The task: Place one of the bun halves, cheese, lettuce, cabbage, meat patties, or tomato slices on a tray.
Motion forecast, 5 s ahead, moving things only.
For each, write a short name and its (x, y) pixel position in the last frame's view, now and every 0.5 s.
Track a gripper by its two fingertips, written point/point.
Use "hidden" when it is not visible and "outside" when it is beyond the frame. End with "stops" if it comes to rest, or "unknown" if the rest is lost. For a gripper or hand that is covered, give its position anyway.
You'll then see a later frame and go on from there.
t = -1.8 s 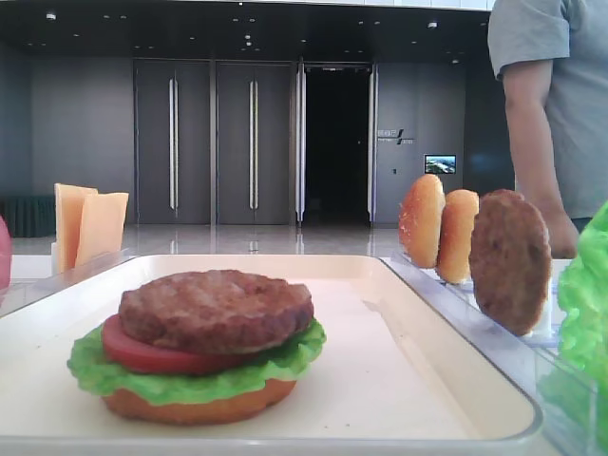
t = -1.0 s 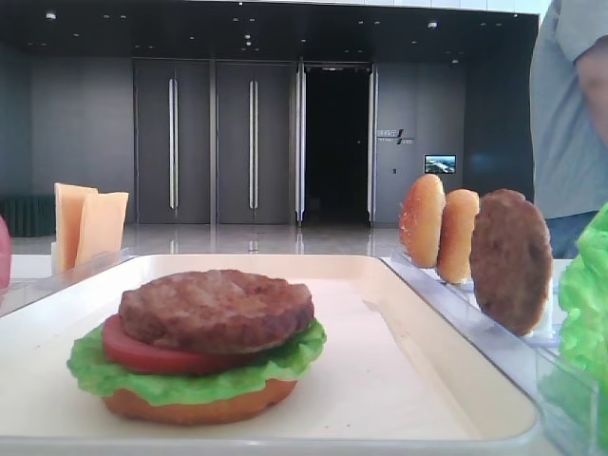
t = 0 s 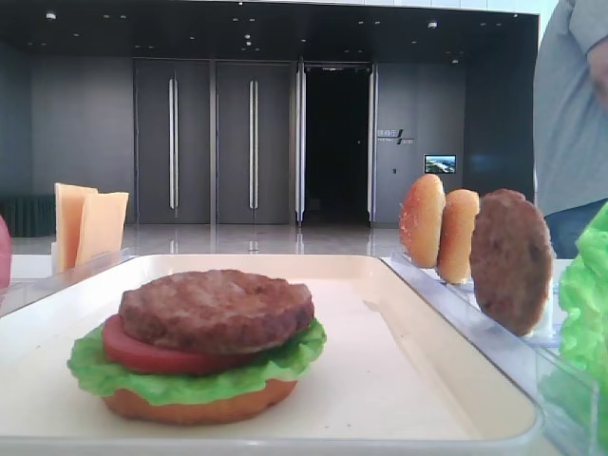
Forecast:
yellow cheese slice: (101, 233) (101, 233) (101, 233) (101, 233) (101, 233) (101, 233) (101, 233) (100, 232) (100, 232) (102, 231) (116, 185)
robot's left gripper: outside outside outside outside/(11, 110) (4, 127)/(47, 124) (110, 148)/(151, 143) (104, 175)/(146, 172) (101, 208)/(143, 206) (89, 226)/(129, 227) (103, 227)/(108, 227) (120, 199)/(123, 199)

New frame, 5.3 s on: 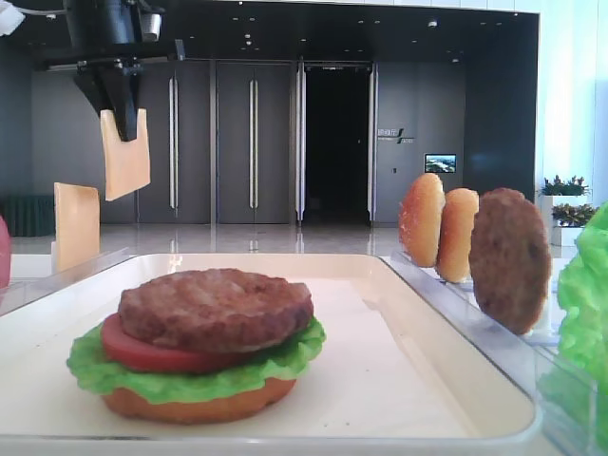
yellow cheese slice: (125, 154) (104, 94) (13, 40) hidden (0, 15) (125, 6) (243, 0) (225, 28) (199, 99) (214, 184) (224, 217)
robot's left gripper: (123, 145)/(125, 145) (106, 84)/(109, 84) outside outside outside outside outside (174, 22)/(176, 16) (199, 102)/(201, 97) (204, 169)/(206, 164) (213, 198)/(215, 194)

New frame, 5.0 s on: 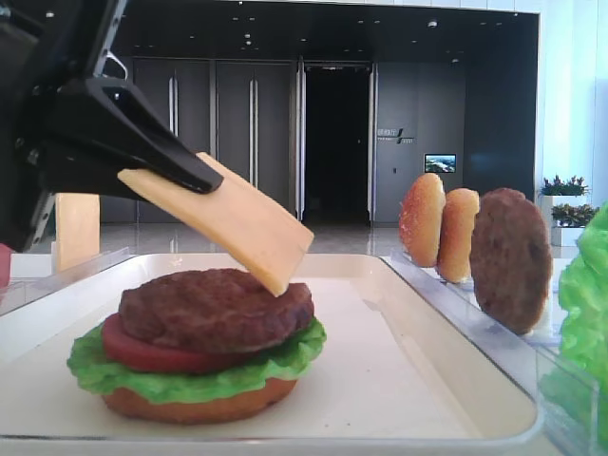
yellow cheese slice: (224, 217) (227, 230) (230, 243) (228, 259) (222, 277) (219, 290) stops
robot's left gripper: (213, 198)/(215, 194) (219, 204)/(221, 199) (220, 233)/(222, 229) (221, 234)/(224, 228) (197, 277)/(232, 191) (132, 286)/(183, 207) (88, 203)/(142, 136) outside/(1, 87) outside outside outside

